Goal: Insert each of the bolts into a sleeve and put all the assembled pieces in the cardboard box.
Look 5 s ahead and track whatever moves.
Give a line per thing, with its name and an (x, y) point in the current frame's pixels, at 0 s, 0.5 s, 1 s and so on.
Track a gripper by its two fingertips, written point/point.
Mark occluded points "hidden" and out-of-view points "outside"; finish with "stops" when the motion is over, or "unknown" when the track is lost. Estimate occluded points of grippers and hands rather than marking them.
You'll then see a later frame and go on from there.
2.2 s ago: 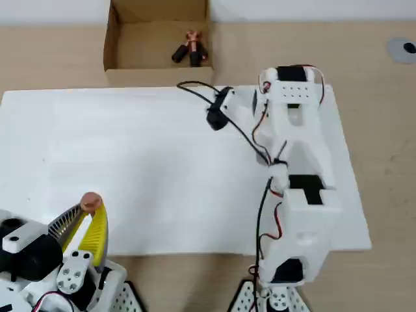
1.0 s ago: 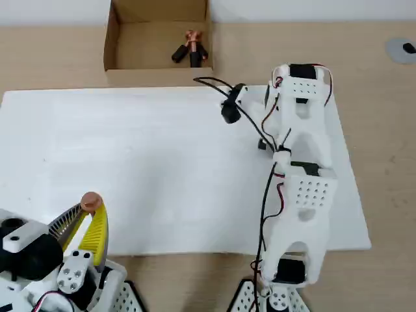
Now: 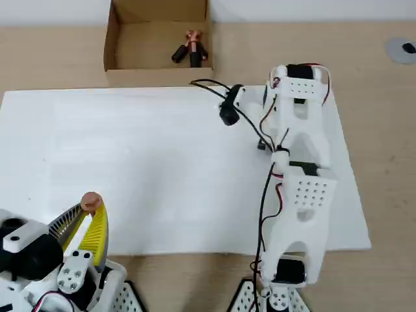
copper bolt: (92, 204) (92, 204) (92, 204) (92, 204) (92, 205) (90, 208) (87, 212) stops
black sleeve: (265, 146) (261, 155) hidden hidden hidden hidden (254, 147) stops
left gripper: (84, 203)/(101, 202) (84, 203)/(101, 202) (84, 203)/(101, 202) (84, 203)/(101, 202) (83, 204)/(101, 203) (81, 208)/(99, 207) (79, 212)/(97, 210) stops
right gripper: (267, 152)/(273, 140) (263, 161)/(268, 150) (273, 138)/(279, 128) (279, 143)/(286, 135) (283, 146)/(291, 139) (273, 143)/(281, 134) (263, 140)/(272, 128) (257, 143)/(265, 130) (254, 150)/(261, 136) (252, 154)/(258, 140) (252, 151)/(258, 138)

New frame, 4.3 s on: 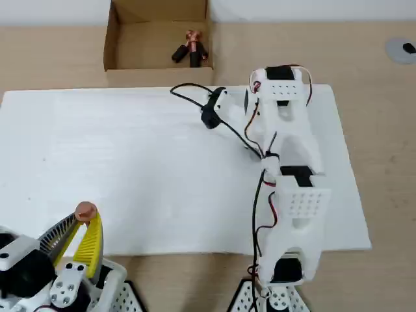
copper bolt: (86, 213) (86, 213) (86, 213) (86, 213) (86, 214) (82, 215) (77, 214) stops
black sleeve: (253, 148) (253, 145) (252, 143) (262, 129) (270, 125) (260, 151) (253, 155) (251, 156) hidden hidden (250, 157)
left gripper: (78, 213)/(96, 212) (78, 213)/(96, 212) (78, 213)/(96, 212) (78, 213)/(96, 212) (77, 214)/(95, 213) (73, 216)/(92, 214) (68, 215)/(86, 212) stops
right gripper: (252, 155)/(259, 140) (252, 152)/(258, 139) (252, 149)/(258, 137) (262, 136)/(268, 124) (269, 132)/(277, 120) (259, 157)/(266, 146) (252, 159)/(258, 149) (252, 159)/(262, 141) (249, 164)/(261, 141) (246, 168)/(257, 148) (248, 162)/(254, 151)

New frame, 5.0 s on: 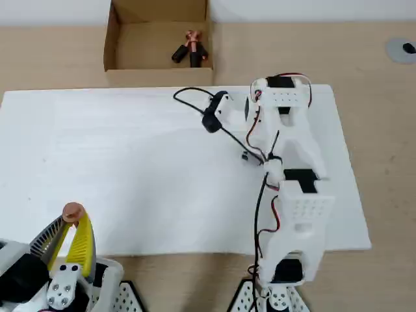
copper bolt: (75, 214) (83, 192) (92, 169) (100, 147) (114, 133) (129, 120) (176, 139) (194, 153) (202, 81) (222, 73) (243, 69)
black sleeve: (250, 157) hidden hidden hidden hidden (214, 136) (242, 117) (252, 118) stops
left gripper: (66, 215)/(84, 212) (74, 192)/(92, 189) (82, 170)/(100, 167) (90, 147)/(107, 144) (102, 130)/(120, 128) (113, 114)/(133, 111) (166, 134)/(185, 136) (186, 147)/(205, 158) (192, 79)/(211, 81) (215, 70)/(232, 73) (236, 65)/(252, 70)
right gripper: (248, 162)/(254, 151) (257, 163)/(265, 154) (265, 164)/(275, 156) (274, 165)/(285, 159) (240, 152)/(253, 145) (207, 139)/(221, 131) (236, 118)/(250, 112) (244, 120)/(260, 116) stops

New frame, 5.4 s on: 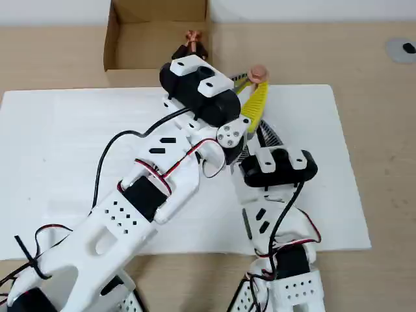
copper bolt: (257, 78) (254, 84) (252, 87) (253, 90) (254, 93) (254, 96) (251, 107) (248, 117) (247, 116) (241, 79) (233, 33)
left gripper: (250, 73)/(266, 81) (247, 79)/(263, 85) (245, 83)/(262, 89) (246, 86)/(261, 93) (247, 89)/(262, 95) (246, 90)/(264, 98) (239, 97)/(264, 111) (218, 107)/(252, 124) (173, 94)/(214, 106) (156, 134)/(194, 156) (147, 187)/(179, 222)
right gripper: (241, 121)/(257, 117) (239, 120)/(255, 116) (238, 120)/(254, 116) (238, 121)/(254, 117) (238, 122)/(254, 118) (239, 122)/(255, 118) (240, 123)/(256, 119) (239, 124)/(255, 120) (239, 122)/(255, 117) (233, 88)/(249, 83) (225, 45)/(241, 40)

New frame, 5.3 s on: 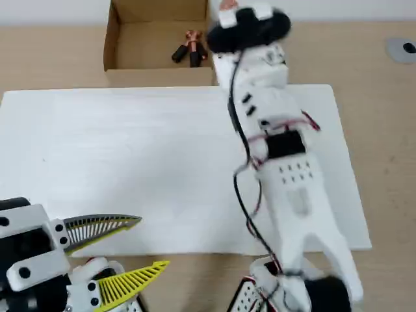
copper bolt: (228, 5) hidden hidden hidden hidden (182, 70) stops
left gripper: (142, 219)/(170, 262) (139, 223)/(168, 274) (130, 228)/(160, 284) (117, 218)/(149, 261) (105, 198)/(140, 217) (93, 177)/(131, 174) (92, 197)/(133, 194) (93, 201)/(135, 198) stops
right gripper: (221, 19)/(237, 14) (189, 14)/(202, 9) (177, 34)/(192, 28) (202, 45)/(218, 40) (241, 39)/(258, 35) (281, 33)/(298, 31) (313, 107)/(329, 107) (290, 174)/(300, 174) (285, 181)/(294, 181) stops

